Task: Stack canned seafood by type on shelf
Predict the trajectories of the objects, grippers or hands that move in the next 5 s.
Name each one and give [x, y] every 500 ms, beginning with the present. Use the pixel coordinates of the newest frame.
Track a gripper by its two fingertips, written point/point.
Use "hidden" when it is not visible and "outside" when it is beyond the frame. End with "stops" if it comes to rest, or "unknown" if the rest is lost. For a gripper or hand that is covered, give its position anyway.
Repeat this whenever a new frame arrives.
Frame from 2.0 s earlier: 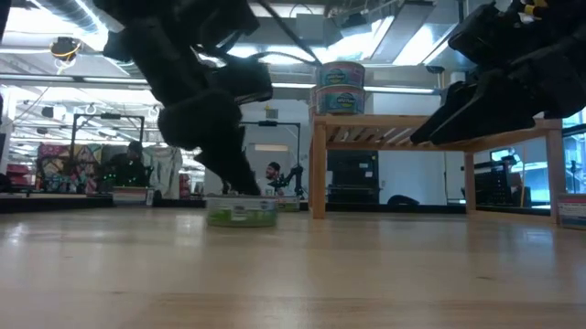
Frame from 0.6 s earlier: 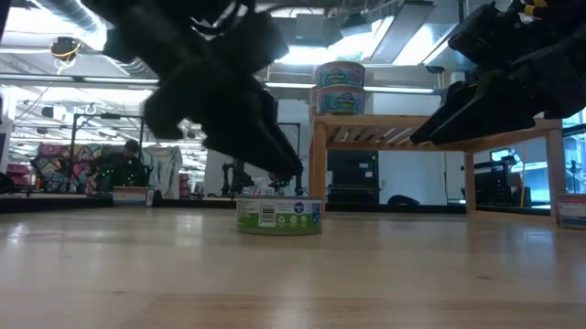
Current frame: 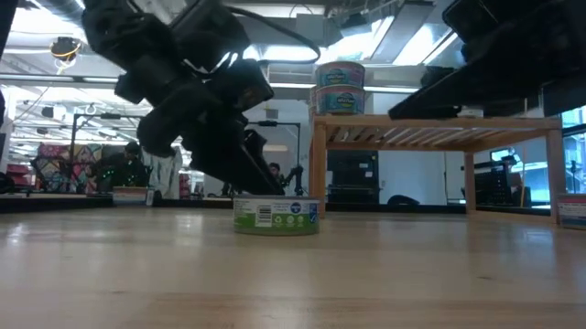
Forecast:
green tuna can: [277, 216] [277, 216] [281, 209] [283, 205] [283, 202] [282, 197] [335, 122] [394, 43] [426, 38] [445, 101] [468, 107]
robot's left gripper: [277, 202]/[268, 203] [270, 219]/[264, 219] [270, 216]/[269, 210] [272, 215]/[275, 205] [272, 214]/[275, 203] [274, 211]/[277, 201] [280, 169]/[282, 155] [262, 194]/[264, 184] stops
robot's right gripper: [422, 101]/[394, 114] [346, 160]/[317, 138] [325, 215]/[304, 174] [323, 211]/[305, 169] [305, 222]/[289, 179] [302, 220]/[294, 199] [335, 166]/[326, 145] [406, 44]/[403, 28] [425, 29]/[430, 20] [448, 101]/[449, 93] [479, 111]/[482, 103]

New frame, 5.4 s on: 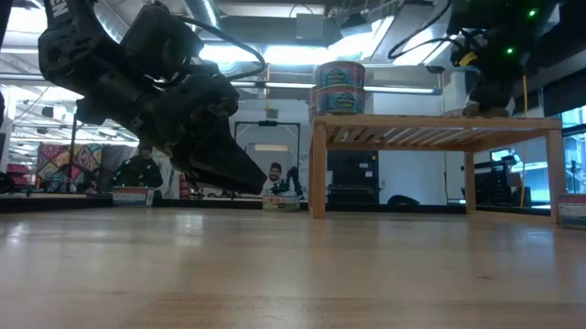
blue and pink salmon can: hidden hidden hidden hidden hidden hidden hidden hidden [543, 223] [464, 218] [401, 214]
robot's left gripper: [262, 191]/[264, 182] [261, 191]/[264, 182] [259, 191]/[261, 181] [259, 191]/[261, 181] [260, 190]/[261, 181] [260, 190]/[261, 181] [260, 190]/[261, 181] [260, 189]/[262, 180] [260, 189]/[262, 180] [291, 140]/[291, 127] [380, 95]/[386, 83]
robot's right gripper: [481, 109]/[485, 100] [483, 119]/[488, 108] [478, 124]/[487, 109] [472, 92]/[474, 105] [579, 94]/[563, 115] outside outside outside [501, 210]/[499, 211] [385, 163]/[384, 163] [448, 104]/[447, 104]

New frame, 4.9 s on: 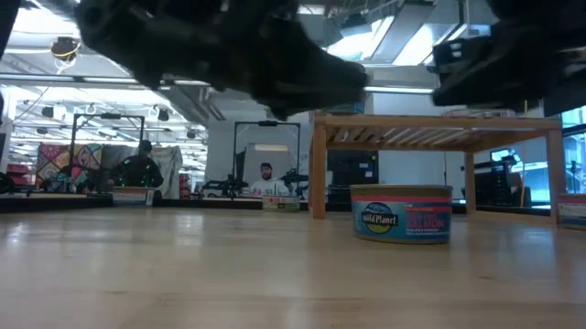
blue and pink salmon can: [401, 214] [401, 214] [401, 214] [404, 214] [408, 206] [409, 198] [408, 195] [436, 184] [444, 44] [407, 27] [388, 60]
robot's left gripper: [361, 94]/[365, 81] [389, 137]/[397, 130] [387, 148]/[393, 145] [392, 174]/[397, 174] [387, 217]/[394, 218] [382, 216]/[392, 210] [382, 216]/[392, 209] [383, 197]/[393, 186] [324, 198]/[330, 191] [307, 206]/[314, 202] [307, 206]/[313, 204]
robot's right gripper: [434, 101]/[433, 100] [445, 101]/[435, 105] [456, 102]/[414, 120] [452, 95]/[409, 113] [480, 155]/[419, 152] [473, 192]/[420, 152] [435, 230]/[398, 173] [445, 211]/[420, 177] [459, 50]/[440, 35] [408, 21]/[410, 11] [386, 61]/[388, 52]

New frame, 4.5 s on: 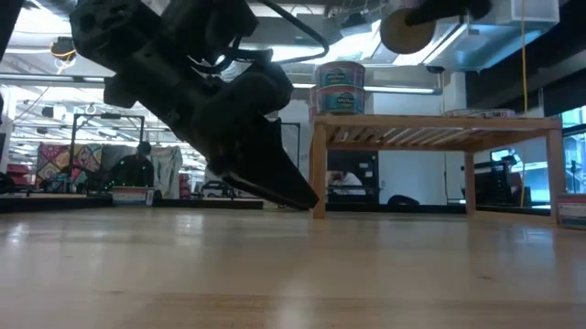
blue and pink salmon can: [407, 27] [388, 60] [377, 83] [368, 102] [367, 108] stops
robot's left gripper: [307, 206]/[314, 202] [307, 206]/[313, 204] [308, 204]/[313, 203] [308, 203]/[314, 203] [308, 203]/[314, 203] [308, 203]/[314, 202] [300, 187]/[302, 187] [232, 150]/[237, 149] [265, 150]/[275, 149] [270, 171]/[279, 173] [272, 193]/[280, 195]
robot's right gripper: [408, 21]/[410, 11] [386, 61]/[388, 52] [367, 98]/[372, 90] [365, 112]/[370, 101] [370, 110]/[375, 98] [370, 100]/[374, 86] [398, 58]/[397, 55] [452, 100]/[425, 102] [446, 200]/[424, 188] [436, 217]/[416, 203] [431, 212]/[413, 199]

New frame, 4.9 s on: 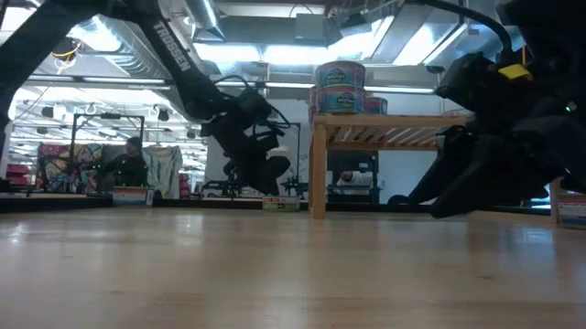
green tuna can: [281, 204] [281, 207] [282, 210] [282, 213] [321, 217] [354, 219] [353, 219] [348, 215] [343, 212] stops
robot's left gripper: [270, 191]/[278, 193] [256, 192]/[263, 194] [254, 199]/[259, 201] [282, 197]/[282, 199] [333, 201]/[333, 201] [342, 148]/[342, 141] [344, 192]/[341, 194] [341, 227]/[340, 229] [321, 225]/[324, 219] [319, 223]/[324, 213] [319, 223]/[324, 213]
robot's right gripper: [433, 214]/[414, 201] [431, 213]/[413, 199] [434, 215]/[415, 201] [434, 215]/[414, 201] [436, 213]/[414, 201] [429, 185]/[399, 180] [399, 188]/[358, 166] [399, 206]/[359, 175] [396, 222]/[358, 174] [384, 233]/[349, 176] [368, 243]/[337, 190]

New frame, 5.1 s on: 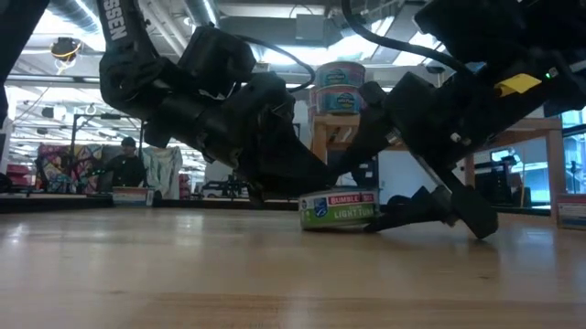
green tuna can: [339, 209] [336, 203] [354, 170] [396, 97] [425, 54] [445, 58] [482, 76] [493, 92] [493, 97] stops
robot's left gripper: [319, 223]/[324, 213] [322, 218]/[327, 207] [315, 186]/[317, 172] [269, 206]/[272, 201] [268, 197]/[273, 194] [267, 198]/[272, 196] stops
robot's right gripper: [365, 244]/[335, 191] [352, 228]/[341, 207] [370, 198]/[358, 176] [414, 93]/[409, 75] [429, 40]/[431, 30] [435, 33]/[439, 27] [483, 74]/[487, 69] [483, 92]/[487, 85] [478, 102]/[483, 92] [478, 108]/[484, 94] [483, 108]/[489, 93]

